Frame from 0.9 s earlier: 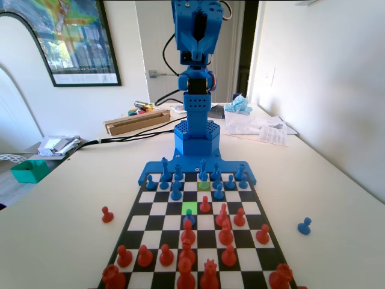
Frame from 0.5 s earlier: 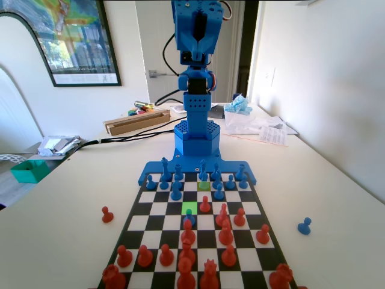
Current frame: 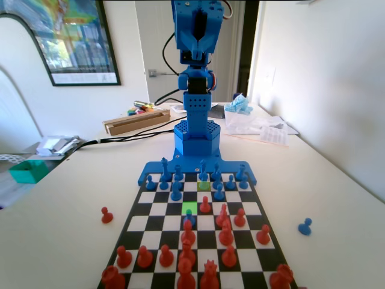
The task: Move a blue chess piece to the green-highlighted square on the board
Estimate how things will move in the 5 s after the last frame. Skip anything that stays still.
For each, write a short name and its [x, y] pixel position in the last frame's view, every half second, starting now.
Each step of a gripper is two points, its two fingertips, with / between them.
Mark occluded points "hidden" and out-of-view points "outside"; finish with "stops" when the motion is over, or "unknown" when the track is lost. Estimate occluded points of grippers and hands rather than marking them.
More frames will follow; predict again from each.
gripper: [191, 72]/[193, 72] [191, 72]/[192, 72] [195, 79]/[195, 79] [190, 111]/[190, 111] [195, 155]/[195, 155] [197, 174]/[204, 176] [204, 179]/[212, 180] [203, 183]/[211, 184] [201, 186]/[209, 187] [201, 189]/[208, 190] [201, 190]/[208, 191]

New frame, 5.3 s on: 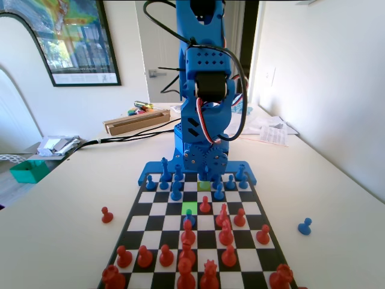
blue chess bishop: [205, 182] [204, 181] [199, 189] [193, 196] [189, 202] stops
gripper: [201, 190]/[204, 190] [200, 190]/[201, 190] [197, 193]/[198, 193] [187, 203]/[188, 203] [186, 209]/[187, 209] [185, 212]/[188, 213] [185, 209]/[194, 211] [181, 174]/[194, 176] [182, 99]/[189, 99] [190, 81]/[191, 81] [194, 84]/[194, 84]

